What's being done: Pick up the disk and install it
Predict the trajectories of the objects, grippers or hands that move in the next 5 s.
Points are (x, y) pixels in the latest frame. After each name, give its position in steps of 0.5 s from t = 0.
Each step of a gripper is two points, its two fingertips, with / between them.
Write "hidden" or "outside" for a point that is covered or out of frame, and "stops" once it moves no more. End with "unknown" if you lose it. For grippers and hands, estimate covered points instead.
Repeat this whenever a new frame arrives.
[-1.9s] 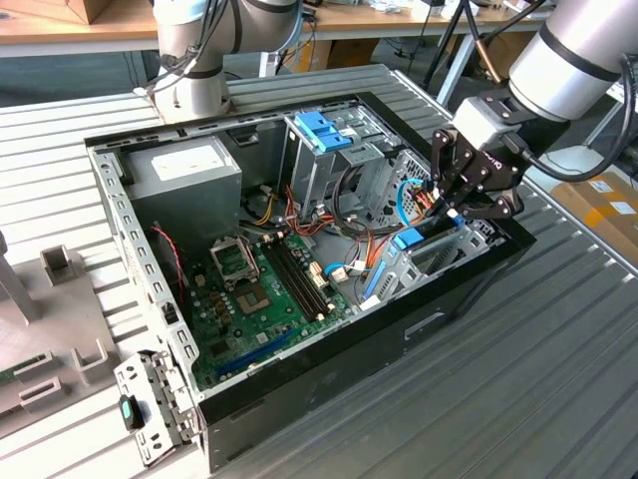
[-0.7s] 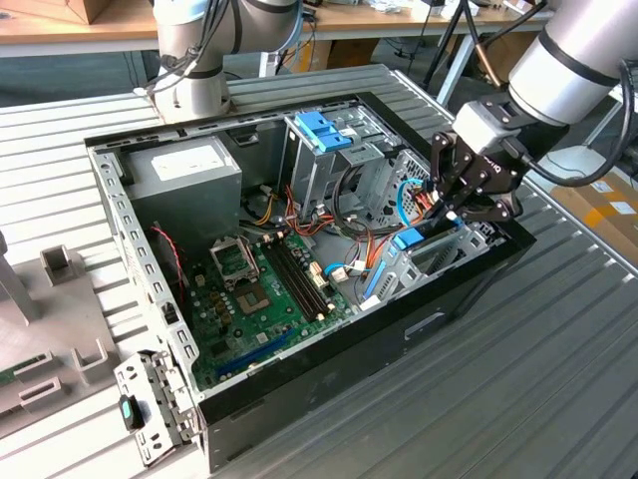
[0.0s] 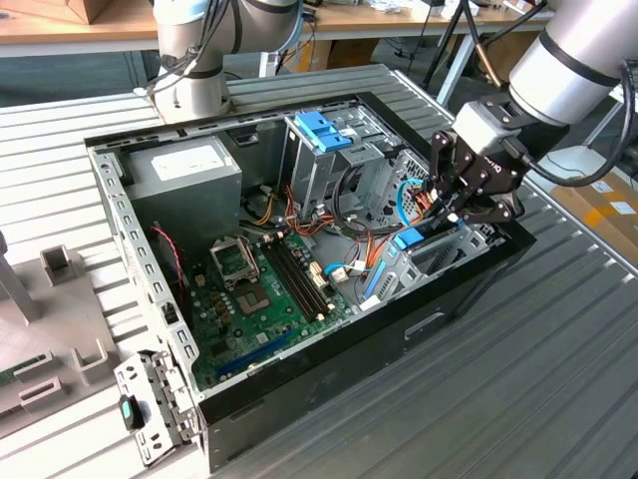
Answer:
gripper: (435, 216)/(441, 224) (437, 210)/(444, 218) (440, 208)/(443, 212) (446, 208)/(446, 208) (451, 208)/(451, 208) (450, 209)/(450, 209) (449, 211)/(449, 211) stops

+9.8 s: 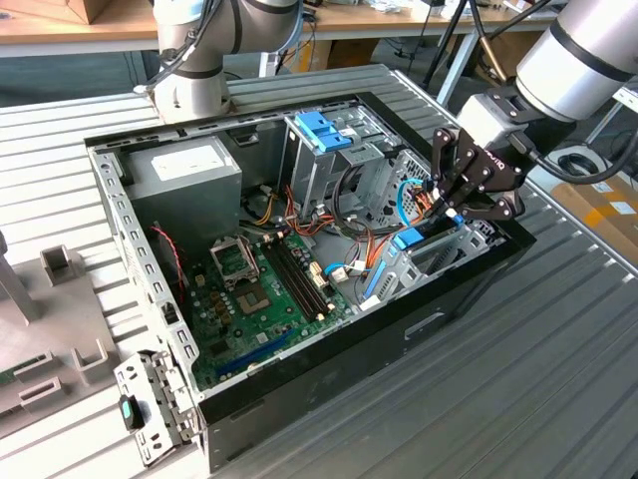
gripper: (435, 214)/(438, 219) (430, 208)/(443, 225) (427, 207)/(443, 227) (419, 200)/(435, 220) (416, 196)/(432, 216) (415, 186)/(430, 206) (408, 177)/(424, 197) (416, 175)/(431, 194) (421, 173)/(436, 192) stops

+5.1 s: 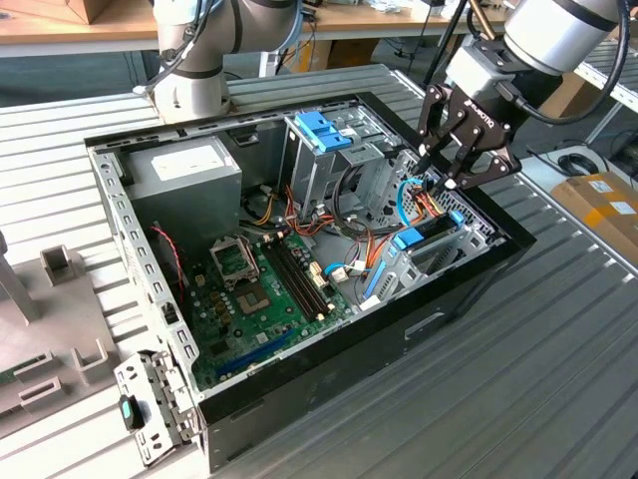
gripper: (422, 173)/(437, 192) (423, 171)/(438, 191) (424, 168)/(440, 188) (423, 171)/(438, 190) (423, 172)/(438, 190) (429, 179)/(432, 183) (429, 180)/(432, 184) (437, 191)/(440, 195) (441, 199)/(445, 203) (440, 207)/(443, 211) (437, 211)/(440, 215)

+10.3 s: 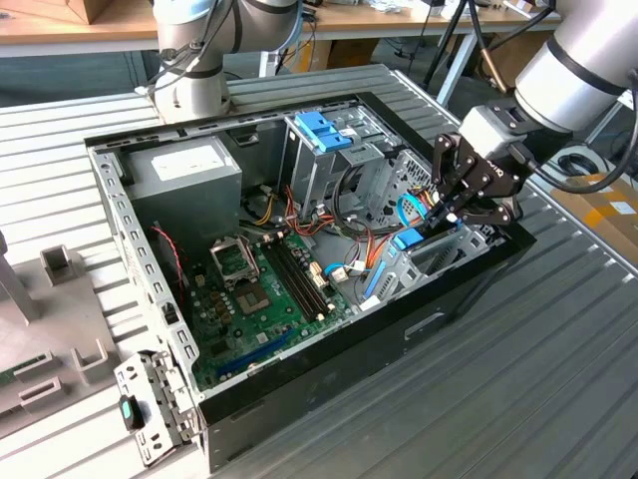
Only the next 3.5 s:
gripper: (436, 222)/(439, 226) (433, 218)/(442, 230) (434, 216)/(443, 228) (436, 205)/(445, 218) (438, 199)/(447, 212) (439, 205)/(441, 207) (435, 211)/(435, 211) (435, 211)/(435, 211)

